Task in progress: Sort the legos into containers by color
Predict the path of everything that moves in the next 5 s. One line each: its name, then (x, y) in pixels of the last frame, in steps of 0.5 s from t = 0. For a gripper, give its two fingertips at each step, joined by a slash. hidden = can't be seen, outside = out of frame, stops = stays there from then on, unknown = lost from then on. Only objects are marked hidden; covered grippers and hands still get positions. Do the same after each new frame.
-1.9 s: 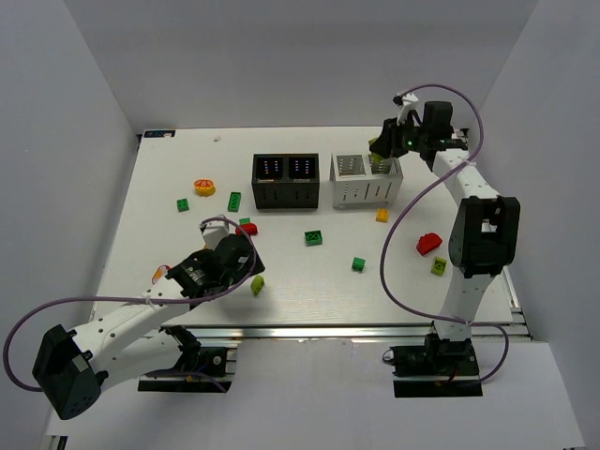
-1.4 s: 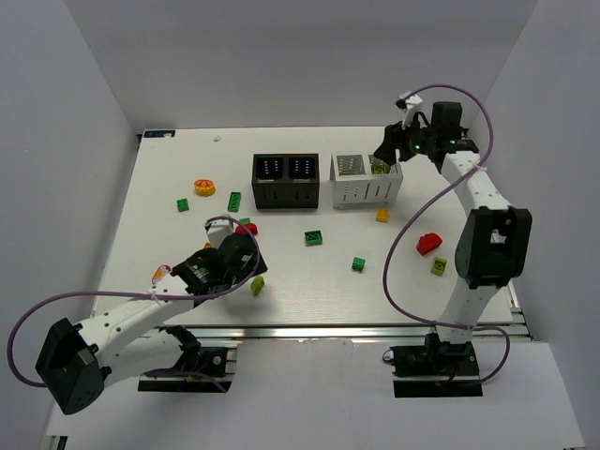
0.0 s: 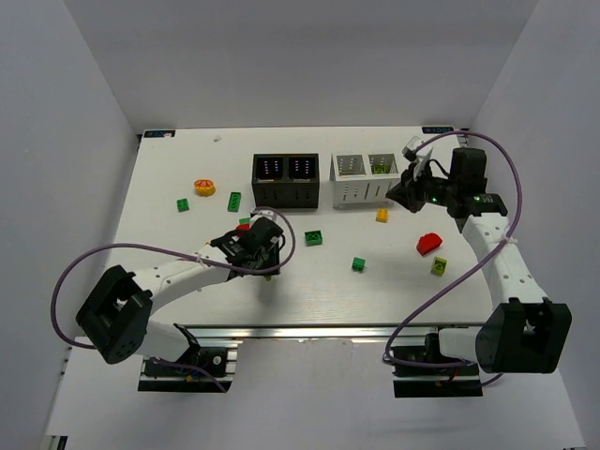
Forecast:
lime green curved lego: (268, 273) hidden (394, 150) (391, 150) hidden (382, 168) stops
lime green lego brick: (439, 266) (439, 266) (439, 266) (439, 266) (439, 266) (439, 266) (439, 266) (439, 266) (439, 266) (439, 266) (426, 246)
robot's left gripper: (267, 267)/(279, 267) (348, 186)/(358, 187) (391, 157)/(400, 159) (389, 143)/(398, 145) (379, 145)/(397, 148) (371, 147)/(376, 148) (280, 180)/(308, 183) (260, 216)/(288, 213) (252, 224)/(279, 217) (244, 232)/(269, 221) (240, 236)/(263, 224)
robot's right gripper: (387, 193)/(388, 193) (412, 179)/(412, 179) (426, 182)/(426, 182) (426, 186)/(426, 186) (426, 186)/(430, 185) (417, 205)/(435, 196) (425, 251)/(443, 238) (433, 261)/(452, 259) (431, 264)/(448, 266) (434, 267)/(445, 269) (422, 261)/(431, 258)

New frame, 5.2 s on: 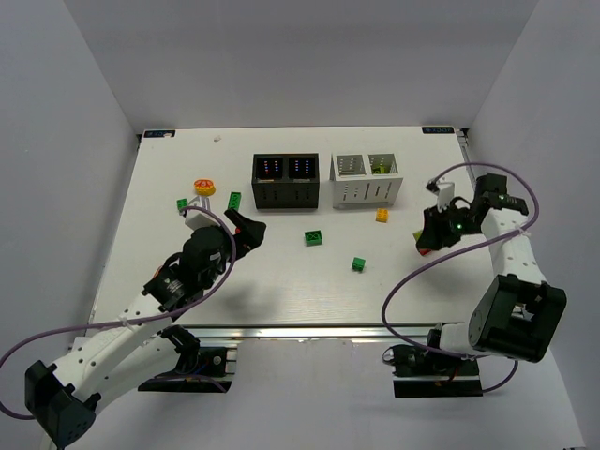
lime green lego brick: (421, 237) (402, 181) (386, 156) (380, 163) (381, 169) stops
robot's left gripper: (240, 236)/(263, 224) (243, 238)/(266, 224) (244, 241)/(265, 226) (244, 241)/(265, 227) (244, 242)/(266, 228) (223, 236)/(247, 219) (195, 216)/(216, 199) (203, 231)/(220, 217) (213, 237)/(230, 222) (220, 237)/(236, 222) (221, 237)/(236, 222)
robot's right gripper: (417, 245)/(424, 240) (391, 178)/(397, 172) (378, 163)/(385, 158) (378, 164)/(386, 158) (377, 163)/(388, 155) (374, 184)/(387, 158) (373, 210)/(381, 191) (402, 224)/(420, 209) (418, 252)/(442, 241) stops

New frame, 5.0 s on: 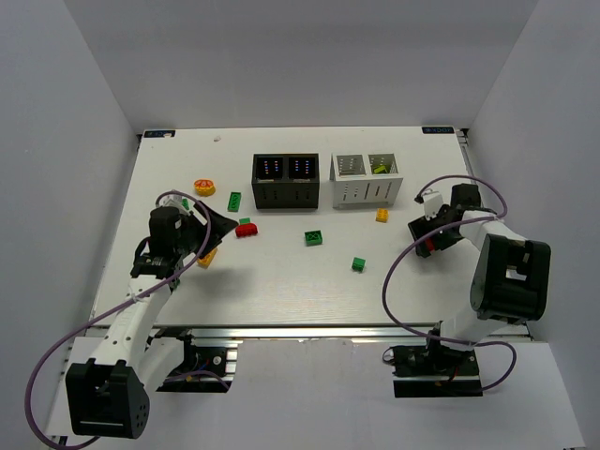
red sloped lego brick: (427, 241) (429, 240) (400, 242) (374, 244) (364, 243) (362, 242) (360, 243) (361, 239) (367, 242) hidden (354, 168)
red rectangular lego brick: (430, 247) (430, 247) (396, 246) (365, 244) (355, 243) (353, 242) (351, 243) (333, 231) (308, 223) (294, 224) (293, 223)
robot's left gripper: (221, 238)/(236, 223) (231, 233)/(243, 219) (277, 233)/(288, 224) (321, 232)/(333, 227) (342, 239)/(356, 236) (354, 241)/(361, 240) (349, 241)/(357, 240) (321, 218)/(327, 217) (303, 221)/(311, 219) (290, 227)/(298, 225) (289, 228)/(297, 225)
robot's right gripper: (419, 253)/(441, 241) (421, 251)/(438, 241) (401, 245)/(409, 224) (365, 259)/(364, 233) (356, 257)/(355, 232) (354, 254)/(355, 229) (354, 255)/(354, 230) (362, 255)/(364, 231) (353, 228)/(361, 206) (343, 177)/(361, 165) (342, 165)/(360, 154)

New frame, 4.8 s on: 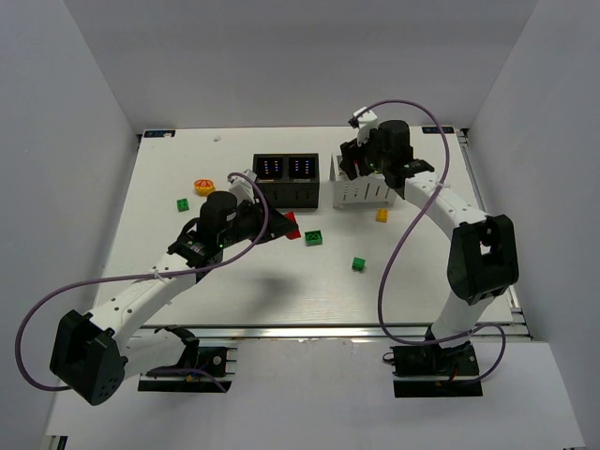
red rectangular lego brick: (292, 225) (295, 221) (300, 215) (329, 174) (347, 152) (349, 149) (350, 167) stops
robot's left gripper: (289, 227)/(297, 225) (290, 226)/(298, 224) (298, 216)/(306, 214) (328, 173)/(336, 172) (347, 151)/(355, 150) (346, 150)/(355, 149) (349, 144)/(365, 143) (277, 176)/(301, 181) (227, 237)/(257, 232) (231, 238)/(258, 230) (234, 232)/(260, 225)
robot's right gripper: (342, 165)/(360, 154) (341, 168)/(360, 155) (340, 169)/(362, 154) (394, 156)/(394, 156) (396, 196)/(397, 195) (396, 201)/(399, 198) (392, 206)/(402, 196) (382, 234)/(390, 207) (367, 243)/(373, 217) (367, 237)/(377, 212) (367, 235)/(377, 210)

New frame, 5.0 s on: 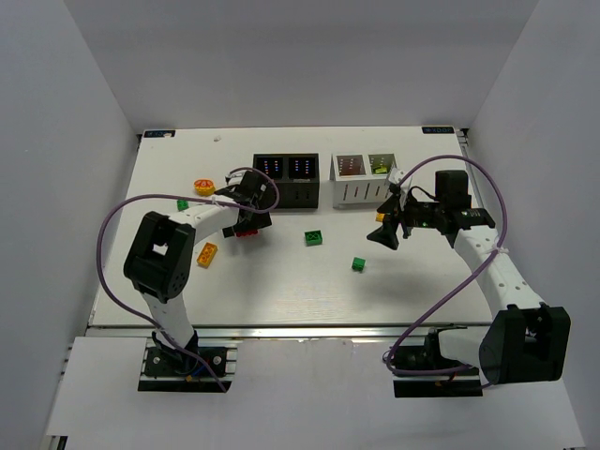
red rounded lego brick: (247, 230) (247, 230) (247, 230) (257, 239) (270, 250) (288, 250) (290, 245) (290, 244) (287, 246) (283, 248) (279, 249)
small green lego brick: (245, 221) (245, 221) hidden hidden (274, 244) (289, 242) (292, 237) (292, 236) (292, 228) (295, 203) (301, 166)
robot's left gripper: (234, 232)/(260, 225) (234, 231)/(258, 226) (235, 235)/(257, 230) (239, 238)/(260, 233) (266, 250)/(281, 257) (287, 249)/(301, 260) (284, 239)/(300, 250) (285, 239)/(300, 250) (282, 238)/(298, 249) (274, 254)/(290, 264) (271, 246)/(289, 252)
robot's right gripper: (367, 235)/(377, 210) (367, 235)/(377, 211) (367, 235)/(377, 211) (366, 230)/(373, 213) (330, 230)/(334, 227) (291, 231)/(303, 233) (285, 233)/(296, 235) (285, 236)/(294, 238) (286, 234)/(292, 234) (298, 197)/(304, 195) (300, 169)/(308, 162)

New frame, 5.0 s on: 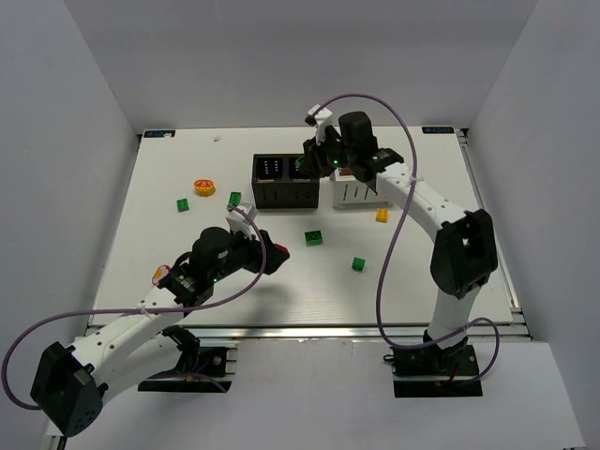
red rounded lego brick: (278, 249) (278, 237) (282, 228) hidden hidden (343, 141) (343, 142) (348, 161) (350, 169) stops
robot's left gripper: (271, 247)/(289, 253) (271, 236)/(289, 242) (275, 225)/(293, 230) (318, 189)/(336, 190) (343, 162)/(362, 162) (337, 160)/(357, 161) (337, 157)/(357, 158) (337, 154)/(359, 154) (335, 157)/(340, 157) (235, 178)/(262, 170) (210, 221)/(237, 208)
robot's right gripper: (300, 168)/(307, 161) (301, 166)/(309, 158) (295, 173)/(312, 155) (378, 136)/(378, 136) (396, 176)/(398, 175) (399, 182)/(402, 180) (398, 183)/(401, 181) (398, 187)/(401, 184) (390, 209)/(397, 199) (383, 224)/(395, 212) (387, 207)/(408, 206)

